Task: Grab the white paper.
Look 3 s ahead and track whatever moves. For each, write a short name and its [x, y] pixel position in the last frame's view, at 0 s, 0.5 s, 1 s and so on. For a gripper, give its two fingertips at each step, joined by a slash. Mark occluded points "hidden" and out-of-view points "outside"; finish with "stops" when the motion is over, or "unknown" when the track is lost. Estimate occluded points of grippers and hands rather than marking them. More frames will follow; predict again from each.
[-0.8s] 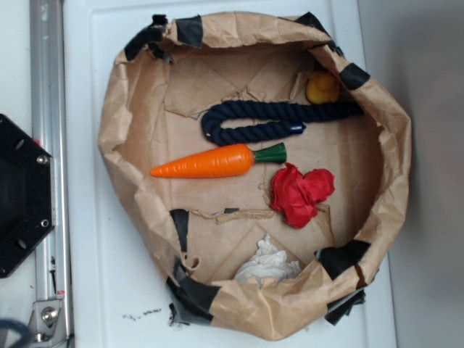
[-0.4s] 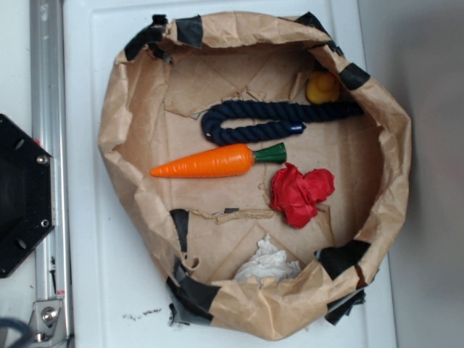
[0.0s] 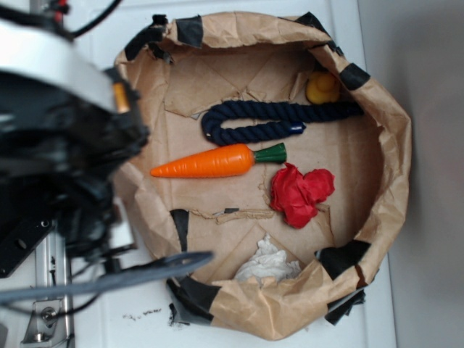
crumpled white paper: [267, 265] [267, 265] hidden hidden hidden hidden [268, 199]
black robot gripper: [72, 189]/[127, 149] [195, 170]/[260, 138] [211, 203]/[270, 175] [227, 236]/[281, 211] [243, 270]/[291, 248] [250, 252]/[286, 238] [249, 211]/[303, 196]

